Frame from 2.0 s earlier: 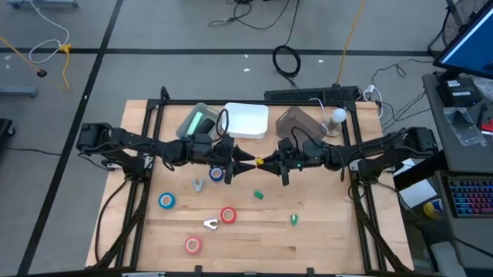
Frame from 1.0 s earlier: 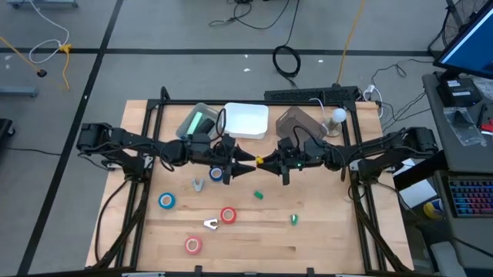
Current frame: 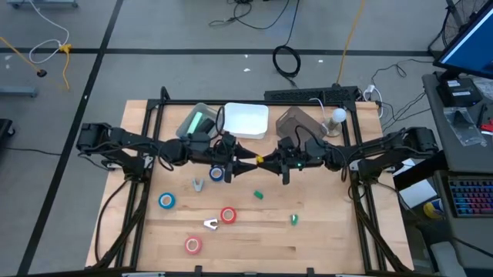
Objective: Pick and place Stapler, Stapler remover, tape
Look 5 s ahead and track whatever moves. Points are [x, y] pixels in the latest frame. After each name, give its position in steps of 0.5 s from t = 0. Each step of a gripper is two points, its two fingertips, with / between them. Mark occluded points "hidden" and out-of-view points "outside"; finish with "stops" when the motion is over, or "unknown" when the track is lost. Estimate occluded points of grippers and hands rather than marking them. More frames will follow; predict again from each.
robot's left gripper: [257, 157]/[257, 167] [257, 152]/[258, 162] [267, 158]/[268, 168] [263, 151]/[263, 160] [262, 155]/[262, 165] [262, 153]/[263, 163] [263, 155]/[263, 161] [260, 159]/[261, 162] [236, 146]/[238, 149] [199, 125]/[202, 127] [188, 126]/[190, 128]
robot's right gripper: [257, 163]/[257, 160] [257, 162]/[257, 160] [257, 162]/[257, 160] [257, 164]/[257, 162] [257, 162]/[257, 160] [257, 162]/[257, 160] [257, 163]/[257, 160] [257, 167]/[257, 164] [263, 182]/[263, 177] stops

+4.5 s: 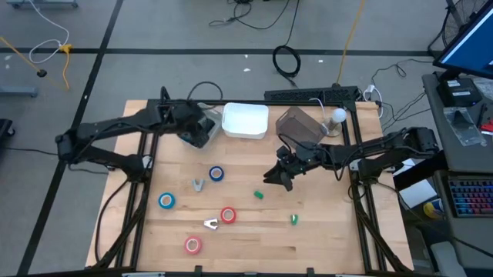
robot's left gripper: [199, 125]/[202, 127] [188, 126]/[190, 128] [188, 129]/[189, 133] [186, 134]/[188, 137] [187, 134]/[189, 139] [188, 129]/[192, 137] [192, 118]/[199, 124] [194, 139]/[198, 146] [196, 153]/[198, 161] [191, 159]/[191, 167] [191, 161]/[192, 169]
robot's right gripper: [263, 181]/[264, 177] [263, 181]/[264, 176] [263, 180]/[264, 176] [263, 180]/[264, 176] [263, 180]/[264, 176] [263, 180]/[264, 176] [263, 180]/[263, 176] [269, 194]/[267, 189] [275, 199]/[273, 195] [287, 201]/[287, 196] [298, 218]/[303, 217]

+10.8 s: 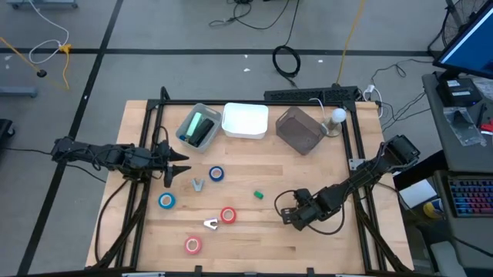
robot's left gripper: [189, 158]/[191, 167] [189, 159]/[191, 167] [189, 159]/[191, 167] [189, 159]/[191, 167] [189, 159]/[191, 167] [189, 159]/[191, 167] [189, 159]/[191, 167] [189, 159]/[191, 167] [190, 158]/[192, 166] [192, 151]/[192, 159] [198, 151]/[199, 158]
robot's right gripper: [292, 220]/[299, 219] [296, 222]/[303, 221] [298, 222]/[301, 221] [297, 222]/[301, 221] [295, 223]/[301, 222] [295, 227]/[302, 226] [295, 227]/[301, 226] [295, 226]/[301, 225] [296, 225]/[299, 225] [277, 219]/[279, 219] [255, 195]/[256, 194]

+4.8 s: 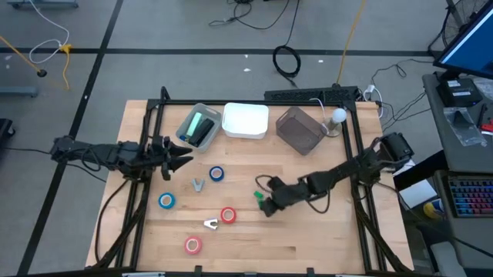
small green stapler: [260, 203] [253, 183] [246, 162] [246, 162] [246, 162] [246, 162] [246, 162] [246, 163] hidden hidden hidden
robot's left gripper: [193, 151]/[193, 158] [208, 153]/[208, 160] [223, 155]/[224, 163] [243, 159]/[244, 168] [245, 160]/[247, 168] [247, 159]/[247, 167] [247, 160]/[247, 164] [247, 162]/[247, 164] [246, 162]/[246, 164] [227, 140]/[228, 142] [198, 114]/[201, 116]
robot's right gripper: [261, 208]/[262, 207] [252, 180]/[253, 179] [246, 167]/[247, 165] [245, 166]/[245, 165] [246, 168]/[246, 166] [246, 168]/[246, 166] [246, 168]/[246, 166] [246, 168]/[246, 165] [253, 178]/[254, 173] [258, 185]/[258, 181] [258, 185]/[258, 181]

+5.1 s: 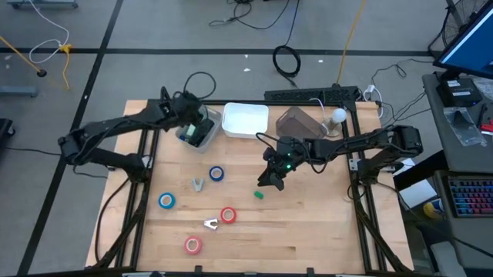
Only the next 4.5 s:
robot's left gripper: [199, 113]/[202, 115] [207, 119]/[209, 121] [212, 121]/[214, 123] [213, 124]/[216, 126] [213, 124]/[216, 126] [213, 121]/[219, 126] [213, 108]/[219, 112] [218, 130]/[220, 136] [213, 156]/[215, 165] [208, 166]/[209, 174]
robot's right gripper: [258, 185]/[258, 181] [258, 185]/[258, 181] [257, 185]/[258, 181] [257, 184]/[258, 181] [257, 185]/[258, 181] [257, 185]/[258, 181] [258, 187]/[258, 183] [258, 187]/[258, 183] [258, 189]/[258, 184] [264, 203]/[264, 198]

